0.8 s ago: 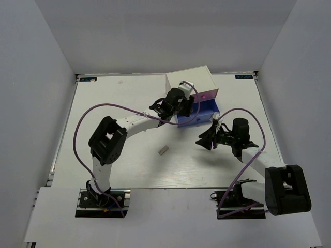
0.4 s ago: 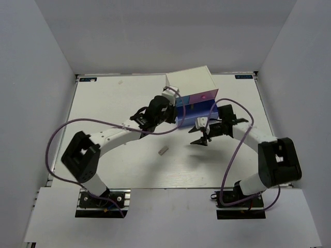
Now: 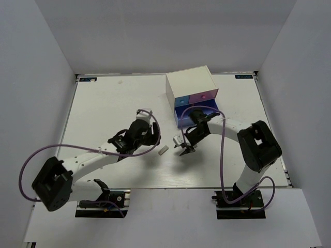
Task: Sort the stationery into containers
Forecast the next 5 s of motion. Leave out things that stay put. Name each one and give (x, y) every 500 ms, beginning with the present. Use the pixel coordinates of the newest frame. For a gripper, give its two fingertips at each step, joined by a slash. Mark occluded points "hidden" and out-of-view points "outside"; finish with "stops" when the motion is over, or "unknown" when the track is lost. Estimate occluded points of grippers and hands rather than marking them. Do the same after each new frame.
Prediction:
small grey-white eraser: (163, 150) (163, 150) (165, 153) (170, 134) (185, 114) hidden hidden hidden hidden hidden hidden
wide blue drawer: (197, 113) (197, 113) (197, 113) (197, 113) (197, 113) (197, 113) (197, 113) (196, 112) (194, 107) (193, 105) (192, 104)
robot's left gripper: (148, 134)/(160, 136) (131, 144)/(144, 141) (127, 147)/(140, 143) (127, 148)/(140, 144) (129, 147)/(141, 144) (129, 147)/(142, 144) (130, 147)/(143, 144) stops
robot's right gripper: (179, 155)/(174, 148) (168, 153)/(163, 145) (165, 153)/(165, 152) (172, 135)/(171, 133) (188, 115)/(188, 113) (188, 112)/(190, 106) (190, 117)/(190, 117) (192, 120)/(192, 120) (191, 111)/(191, 111) (190, 108)/(190, 107) (196, 115)/(197, 114)

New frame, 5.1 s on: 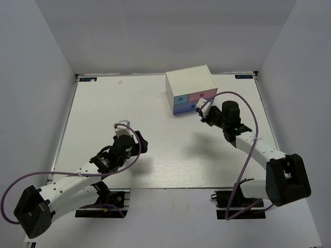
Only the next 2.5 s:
wide blue drawer: (192, 104) (192, 104) (192, 104) (188, 105) stops
robot's left gripper: (133, 144)/(147, 142) (139, 142)/(153, 141) (139, 140)/(152, 139) (139, 141)/(152, 140) (139, 141)/(152, 141) (140, 139)/(155, 138)
robot's right gripper: (200, 112)/(200, 112) (226, 92)/(226, 92) (218, 88)/(218, 88) (212, 91)/(212, 91) (210, 94)/(210, 94) (217, 104)/(229, 97)

